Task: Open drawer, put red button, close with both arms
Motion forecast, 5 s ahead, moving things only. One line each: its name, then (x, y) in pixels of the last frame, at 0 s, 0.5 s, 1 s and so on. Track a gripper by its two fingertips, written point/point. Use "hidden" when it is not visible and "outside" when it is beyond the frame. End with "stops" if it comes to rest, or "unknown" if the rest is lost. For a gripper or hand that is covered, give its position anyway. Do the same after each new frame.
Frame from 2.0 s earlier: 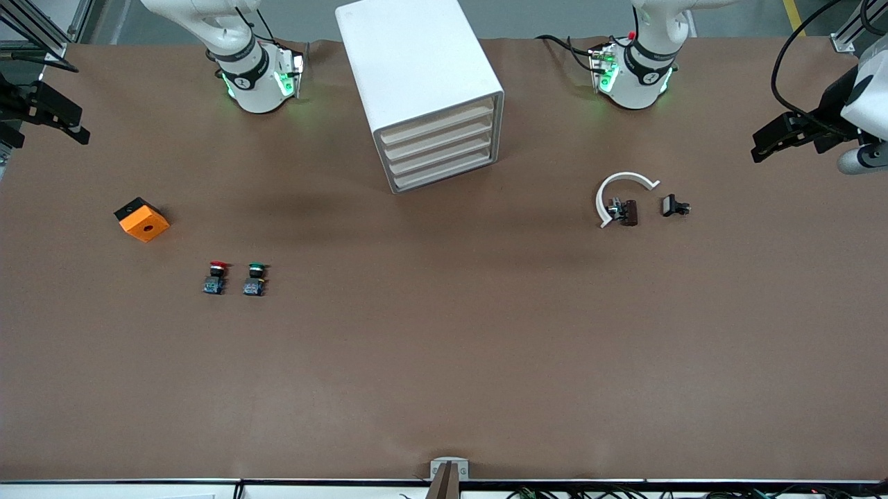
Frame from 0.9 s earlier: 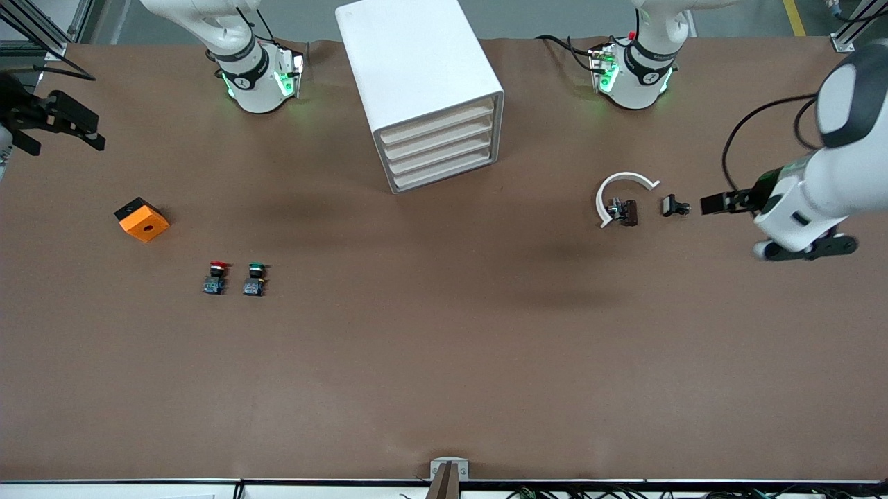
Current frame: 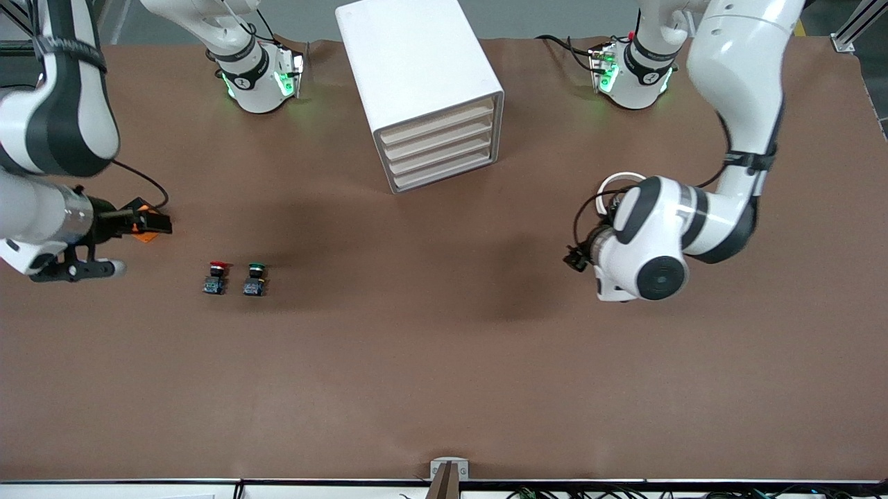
red push button: (215, 279) (215, 279) (215, 279) (215, 279) (215, 279) (215, 279) (213, 263) (208, 233) (217, 201) (313, 170) (403, 154)
white drawer: (420, 73) (420, 73) (420, 73) (420, 73) (420, 73) (420, 73) (425, 87) (435, 114) (443, 140) stops
robot's left gripper: (571, 247)/(599, 217) (520, 219)/(537, 186) (481, 189)/(486, 155) (458, 168)/(457, 142) (451, 159)/(449, 137) (443, 145)/(441, 127) (442, 134)/(442, 131) (456, 161)/(456, 158) (468, 182)/(467, 179) (484, 221)/(479, 197) (542, 275)/(538, 240)
robot's right gripper: (120, 231)/(167, 228) (148, 270)/(189, 268) (172, 278)/(209, 280) (189, 285)/(225, 287) (198, 286)/(224, 287) (204, 287)/(220, 287) (201, 284)/(217, 284) (188, 261)/(205, 262) (204, 212)/(225, 217) (301, 171)/(319, 181) (385, 156)/(398, 170)

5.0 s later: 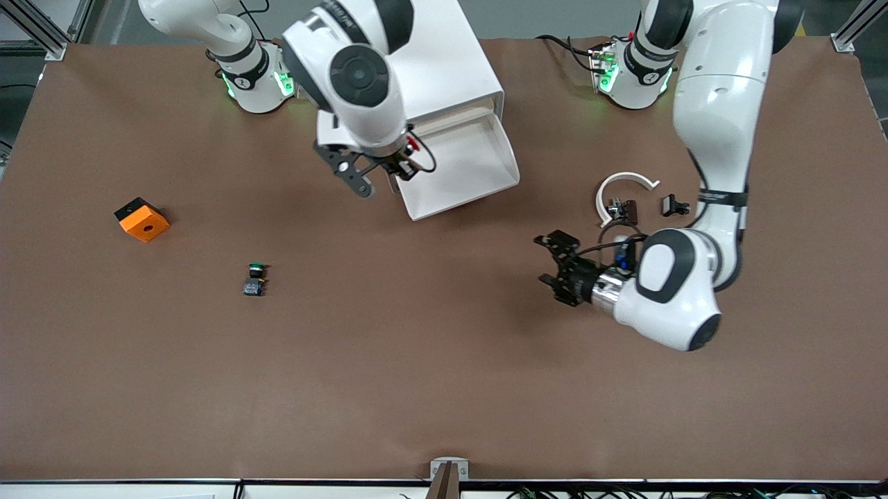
red push button: (404, 154) (442, 159) (448, 166) (450, 169) (451, 171) (451, 171) (451, 171) (451, 171) (443, 152) hidden hidden
white drawer: (445, 146) (445, 146) (445, 146) (445, 146) (445, 146) (445, 146) (445, 146) (445, 146) (438, 124) (427, 92) (420, 73)
robot's left gripper: (543, 276)/(539, 240) (612, 284)/(619, 242) (633, 281)/(655, 241) (622, 266)/(660, 235) (593, 266)/(636, 247) (546, 260)/(588, 249) (496, 239)/(534, 233) (476, 225)/(513, 217) (451, 199)/(487, 192) (430, 166)/(464, 159) (427, 158)/(461, 151)
robot's right gripper: (386, 156)/(399, 169) (428, 162)/(437, 177) (437, 162)/(445, 176) (439, 162)/(447, 176) (439, 166)/(448, 182) (427, 146)/(446, 181) (342, 110)/(371, 150) (210, 124)/(256, 149) (117, 142)/(166, 150) (94, 146)/(142, 149) (66, 133)/(119, 135)

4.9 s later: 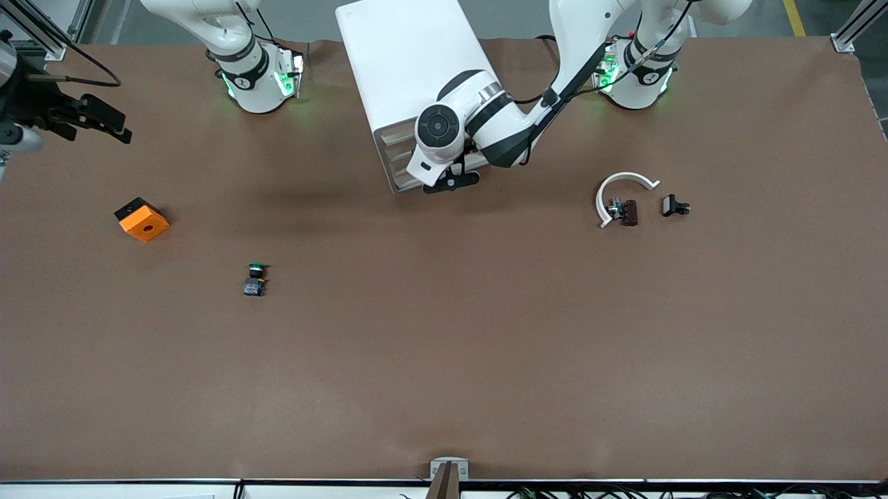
robot's left gripper: (427, 159)/(461, 151) (427, 161)/(462, 153) (479, 243)/(515, 228) (573, 280)/(611, 264) (642, 280)/(685, 262) (708, 262)/(759, 246) (740, 233)/(797, 221) (759, 217)/(816, 207) (746, 204)/(804, 196) (731, 178)/(790, 171) (739, 157)/(798, 151)
robot's right gripper: (78, 136)/(129, 139) (58, 131)/(112, 133) (56, 130)/(110, 133) (55, 131)/(109, 133) (52, 130)/(107, 133) stops

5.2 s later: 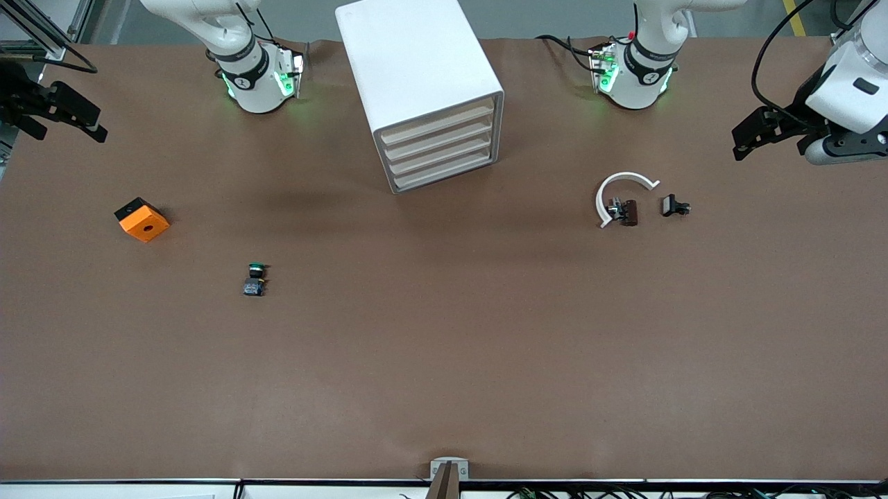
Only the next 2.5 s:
robot's right gripper: (47, 135)/(103, 138) (42, 164)/(99, 167) (39, 182)/(97, 185) stops

